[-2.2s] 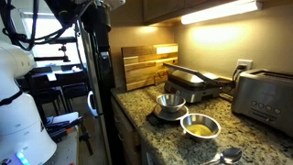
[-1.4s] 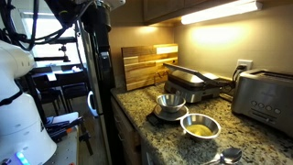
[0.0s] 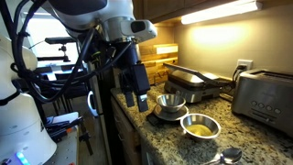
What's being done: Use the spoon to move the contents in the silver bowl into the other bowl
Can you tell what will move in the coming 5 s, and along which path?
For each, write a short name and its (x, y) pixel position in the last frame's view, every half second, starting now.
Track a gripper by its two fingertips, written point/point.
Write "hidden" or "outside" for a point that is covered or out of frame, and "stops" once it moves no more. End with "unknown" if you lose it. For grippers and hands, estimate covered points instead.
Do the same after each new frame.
gripper: (144, 110)/(132, 107) (145, 111)/(133, 107) (161, 119)/(146, 112) (185, 130)/(165, 122) (191, 137)/(168, 128) (190, 155)/(170, 139) outside/(182, 149) outside/(196, 153) outside/(202, 157) outside/(206, 160) outside/(207, 163)

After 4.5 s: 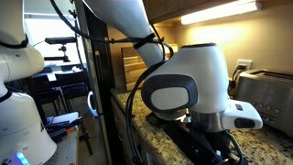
gripper: outside/(206, 160) outside/(207, 163) outside/(206, 158) outside/(198, 155) outside/(197, 160) outside/(199, 161) outside/(201, 156) outside/(202, 162) outside/(201, 157) outside/(202, 159) outside/(206, 163)

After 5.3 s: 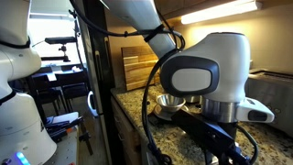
metal spoon: (222, 159) hidden hidden hidden hidden (246, 160) (234, 148) (222, 143) (213, 139) (208, 137) (201, 142)
gripper: outside outside outside outside outside outside (237, 150)/(234, 150) (228, 144)/(225, 143) (217, 140)/(215, 139) (211, 137)/(209, 137) (205, 141)/(203, 141)

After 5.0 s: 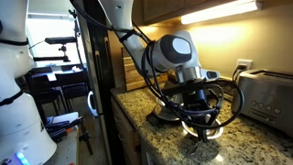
metal spoon: (201, 142) (201, 142) (203, 138) (205, 133) (208, 131) (205, 134) (205, 136) (203, 134) (203, 132) (204, 133) (205, 135)
gripper: (205, 141)/(203, 141) (204, 142)/(202, 142) (204, 143)/(202, 143) (210, 132)/(208, 133) (212, 131)/(210, 131) (209, 135)/(207, 136) (208, 138)/(205, 139) (205, 137)/(203, 137) (205, 134)/(203, 135) (207, 136)/(204, 136) (209, 138)/(207, 139)

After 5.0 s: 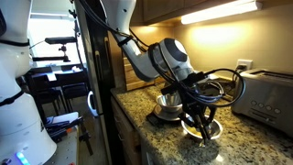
metal spoon: (205, 135) (205, 136) (205, 134) (204, 132) (203, 129) (204, 129) (206, 129) (206, 128) stops
silver bowl with yellow contents: (202, 128) (201, 128) (201, 127) (199, 125) (199, 123) stops
gripper: (209, 138)/(207, 139) (210, 139)/(208, 139) (210, 138)/(208, 138) (208, 135)/(205, 135) (207, 133)/(206, 133) (209, 133)/(207, 134) (210, 134)/(208, 134) (209, 133)/(207, 133) (208, 131)/(206, 132) (208, 132)/(206, 132) (206, 132)/(204, 133)

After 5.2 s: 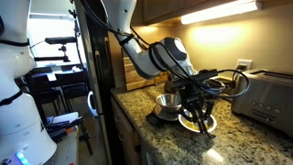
metal spoon: (204, 127) (204, 128) (205, 130) (207, 132) (208, 132) (209, 133) (209, 134) (210, 134) (212, 132) (211, 127) (210, 122)
gripper: (205, 132)/(203, 132) (204, 132)/(202, 132) (206, 134)/(204, 134) (209, 135)/(207, 136) (210, 136)/(208, 136) (211, 136)/(209, 136) (211, 137)/(209, 138) (213, 136)/(211, 136) (215, 134)/(212, 135) (216, 129)/(214, 129) (216, 125)/(213, 126)

